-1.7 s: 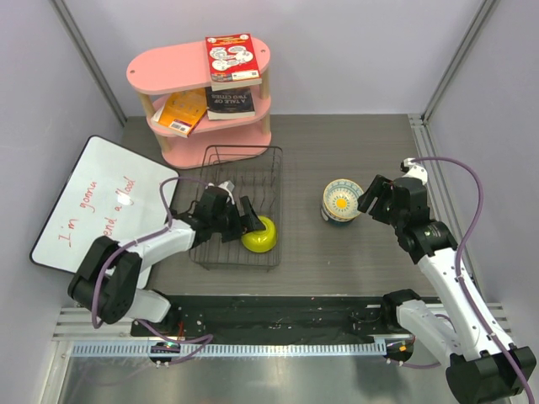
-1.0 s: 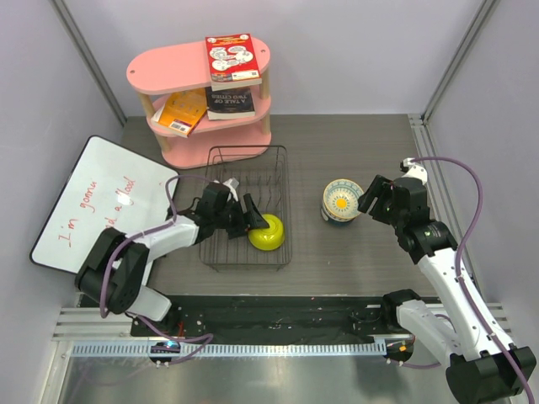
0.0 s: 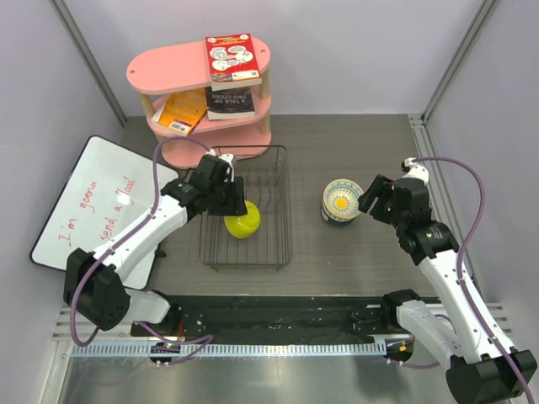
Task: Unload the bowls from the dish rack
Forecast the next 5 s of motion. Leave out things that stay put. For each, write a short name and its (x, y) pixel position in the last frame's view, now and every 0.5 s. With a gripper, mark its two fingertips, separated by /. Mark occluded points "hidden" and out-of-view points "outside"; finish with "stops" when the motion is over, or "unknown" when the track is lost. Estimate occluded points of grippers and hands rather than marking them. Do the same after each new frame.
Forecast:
yellow-green bowl: (242, 219) (239, 224) (239, 224) (242, 224) (245, 225) (247, 225) hidden hidden hidden (253, 226) (253, 226)
robot's left gripper: (230, 211)/(246, 211) (231, 205)/(248, 211) (239, 212)/(252, 222) (243, 214)/(254, 224) (244, 215)/(255, 226) (247, 222)/(264, 236) (251, 227)/(272, 242) (252, 224)/(275, 238) (239, 211)/(266, 220) (227, 214)/(252, 216) (230, 224)/(250, 225)
robot's right gripper: (361, 198)/(382, 206) (361, 195)/(382, 203) (361, 195)/(382, 203) (360, 196)/(381, 203) (360, 196)/(381, 203) (360, 196)/(381, 204) (360, 196)/(380, 204) (357, 196)/(376, 202) (336, 188)/(354, 190) (324, 192)/(343, 193) (325, 195)/(344, 196)

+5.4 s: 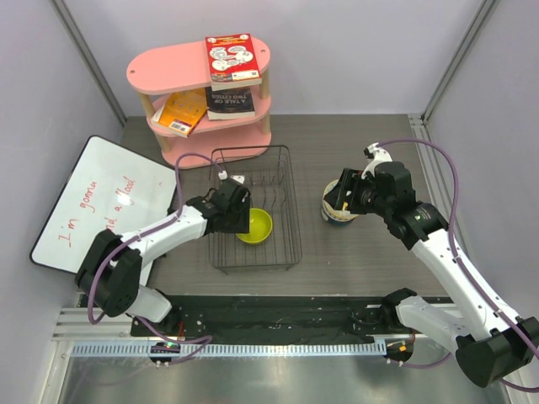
yellow-green bowl: (253, 226) (262, 222) (273, 201) (279, 202) (284, 209) (292, 208) (327, 194) (345, 191) (343, 196) stops
robot's left gripper: (235, 228)/(247, 228) (244, 228)/(245, 228) (255, 200)/(256, 200) (266, 203)/(267, 203) (268, 207)/(268, 207) (269, 212)/(283, 214) (249, 198)/(273, 200) (243, 209)/(266, 209) (241, 212)/(265, 212) stops
robot's right gripper: (326, 197)/(345, 198) (326, 197)/(345, 198) (322, 195)/(342, 198) (300, 201)/(320, 202) (293, 208)/(308, 208) (301, 213)/(302, 213) (344, 190)/(346, 191) (362, 195)/(363, 195) (357, 199)/(360, 199) (348, 194)/(368, 200) (354, 199)/(367, 202)

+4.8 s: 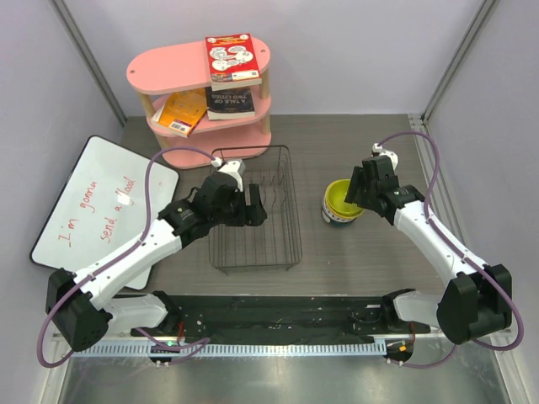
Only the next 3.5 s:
robot's left gripper: (242, 214)/(266, 214) (244, 215)/(267, 216) (244, 216)/(267, 216) (244, 217)/(267, 217) (230, 214)/(256, 214) (190, 208)/(217, 198) (177, 211)/(204, 199) (176, 216)/(202, 203)
robot's right gripper: (350, 196)/(370, 202) (360, 200)/(366, 201) (356, 200)/(365, 202) (352, 202)/(376, 208) (357, 196)/(384, 202) (352, 181)/(377, 186) (346, 186)/(370, 191) (343, 190)/(366, 195)

